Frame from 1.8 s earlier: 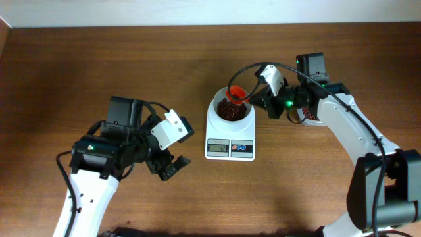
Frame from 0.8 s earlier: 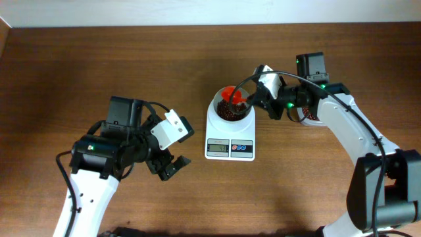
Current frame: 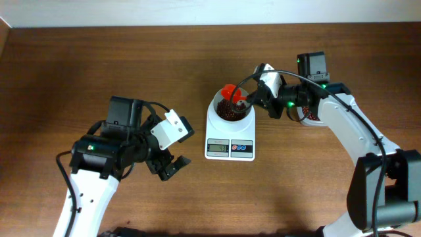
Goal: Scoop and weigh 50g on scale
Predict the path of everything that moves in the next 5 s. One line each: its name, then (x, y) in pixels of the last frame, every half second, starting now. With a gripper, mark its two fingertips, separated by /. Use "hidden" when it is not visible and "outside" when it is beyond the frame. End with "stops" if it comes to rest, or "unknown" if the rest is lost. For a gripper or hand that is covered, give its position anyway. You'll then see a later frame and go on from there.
red measuring scoop: (237, 95) (287, 77) (336, 99) (337, 111) (329, 112) (326, 111) (324, 109) (341, 107) (337, 110) (330, 113) (334, 109)
robot's right gripper: (248, 98)/(248, 98) (290, 80)/(290, 80) (346, 107)/(346, 107) (337, 115)/(337, 115) (326, 116)/(326, 116) (323, 113)/(323, 113) (324, 112)/(324, 112) (345, 111)/(345, 111) (343, 116)/(343, 116) (337, 119)/(337, 119) (339, 115)/(339, 115)

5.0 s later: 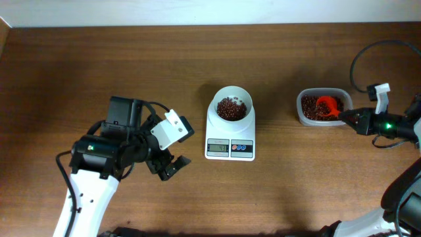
red measuring scoop: (334, 109) (334, 107) (289, 99) (250, 97) (245, 98) (245, 95) (245, 94) (243, 94) (289, 90) (331, 100) (316, 102)
robot's right gripper: (339, 115)/(339, 115) (341, 113)/(341, 113) (300, 104)/(300, 104) (260, 99)/(261, 99) (254, 101)/(254, 101) (255, 98)/(255, 98) (254, 98)/(254, 98) (252, 98)/(253, 97) (270, 92)/(270, 91) (349, 109)/(349, 108) (341, 110)/(341, 110)

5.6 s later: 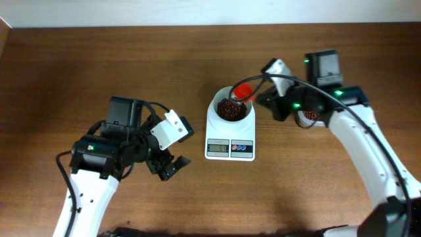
red measuring scoop: (250, 95) (245, 101) (235, 107) (240, 103) (239, 102) (239, 100) (240, 99) (240, 99) (241, 99) (273, 98) (327, 95)
robot's right gripper: (256, 99)/(256, 98) (249, 103)/(249, 103) (239, 111)/(239, 110) (247, 103)/(247, 103) (243, 105)/(243, 105) (245, 103)/(246, 103) (246, 104)/(246, 104) (248, 101)/(248, 101) (247, 102)/(247, 102) (266, 98)/(266, 98) (344, 106)/(344, 106)

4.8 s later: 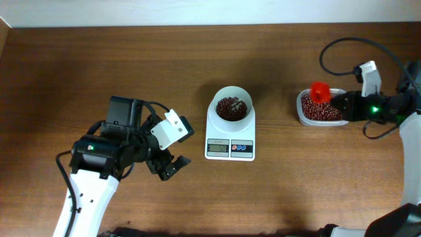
red measuring scoop: (327, 95) hidden hidden (301, 148) (309, 148) (312, 167) stops
robot's right gripper: (330, 101)/(330, 101) (338, 102)/(339, 102) (332, 147)/(332, 147) (288, 155)/(288, 155) (295, 155)/(295, 155) (304, 163)/(313, 176) (286, 151)/(304, 166) (283, 154)/(301, 169) (283, 158)/(304, 166) (286, 171)/(312, 174) (296, 153)/(327, 151)

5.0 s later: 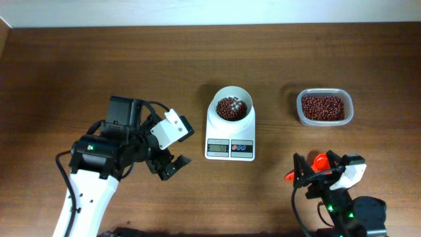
robot's left gripper: (171, 131)/(189, 162) (171, 131)/(189, 162) (171, 131)/(189, 162) (171, 131)/(189, 162) (171, 131)/(189, 162) (171, 131)/(189, 162) (171, 131)/(189, 162) (171, 131)/(189, 162) (171, 131)/(189, 162) (171, 131)/(189, 162) (169, 145)/(188, 180)
robot's right gripper: (296, 153)/(327, 151) (306, 143)/(336, 144) (309, 139)/(341, 141) (308, 141)/(340, 142) (308, 142)/(342, 142) stops

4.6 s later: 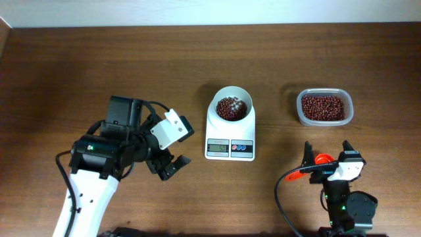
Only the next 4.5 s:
robot's left gripper: (171, 131)/(189, 162) (164, 146)/(187, 179) (128, 140)/(166, 153) (122, 142)/(157, 146) stops

